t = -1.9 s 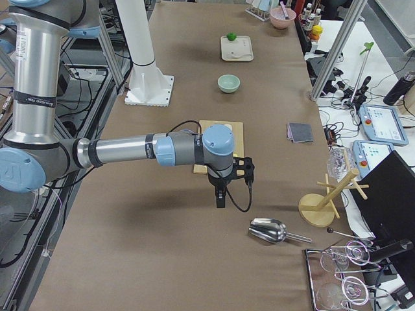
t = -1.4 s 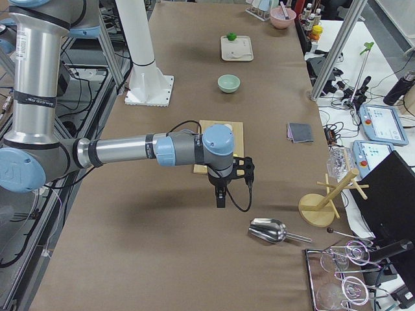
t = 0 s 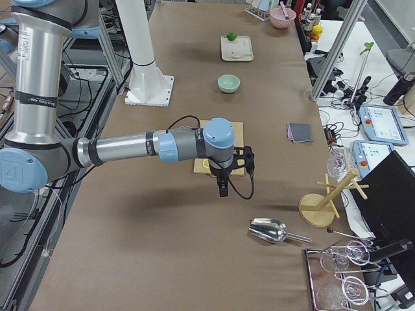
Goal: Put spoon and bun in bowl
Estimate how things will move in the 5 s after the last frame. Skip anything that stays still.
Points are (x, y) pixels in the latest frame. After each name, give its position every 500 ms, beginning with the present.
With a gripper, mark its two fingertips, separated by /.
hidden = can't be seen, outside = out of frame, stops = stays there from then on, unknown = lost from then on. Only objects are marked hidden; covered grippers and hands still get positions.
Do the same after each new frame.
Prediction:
white bun: hidden hidden hidden (226, 129) (226, 129) (226, 129) (227, 125) (230, 99) (230, 94) (230, 89) (231, 86)
left gripper: (224, 196)/(224, 193) (227, 180)/(227, 177) (230, 160)/(230, 157) (231, 138)/(231, 134) (231, 132)/(231, 128) (229, 132)/(229, 128) (228, 126)/(228, 122) (230, 101)/(230, 97) (230, 92)/(230, 89) (229, 84)/(229, 80) (228, 79)/(228, 75)
right gripper: outside (233, 8)/(233, 6) (235, 19)/(235, 16) (238, 35)/(238, 33) (240, 43)/(240, 41) (241, 45)/(241, 43) (242, 46)/(242, 44) (244, 47)/(244, 45) stops

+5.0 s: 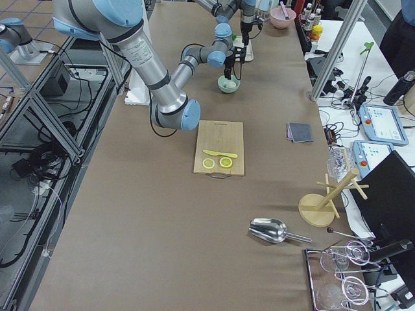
white spoon: (240, 56) (240, 56) (240, 56) (240, 56) (240, 56) hidden hidden hidden hidden hidden (233, 80)
left gripper: (228, 79)/(228, 75) (228, 83)/(228, 79) (229, 87)/(229, 82) (230, 91)/(230, 86) (231, 91)/(231, 86) (233, 98)/(233, 94) (236, 111)/(236, 107) (237, 118)/(237, 114) (236, 120)/(236, 116) (235, 126)/(235, 122) (237, 161)/(237, 158)
right gripper: (246, 49)/(246, 47) (245, 51)/(245, 49) (244, 53)/(244, 51) (244, 56)/(244, 54) (244, 55)/(244, 53) (243, 59)/(243, 57) (240, 65)/(240, 63) (239, 67)/(239, 65) (239, 66)/(239, 64) (239, 61)/(239, 59) (237, 25)/(237, 23)

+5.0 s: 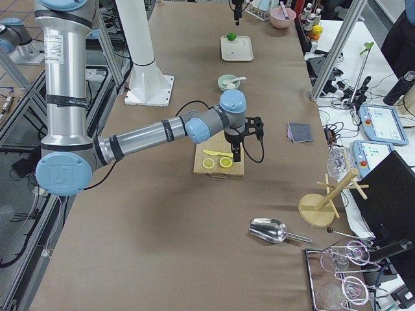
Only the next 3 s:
left gripper: (237, 161)/(237, 158) (232, 177)/(232, 174) (227, 193)/(227, 190) (225, 200)/(225, 197) stops

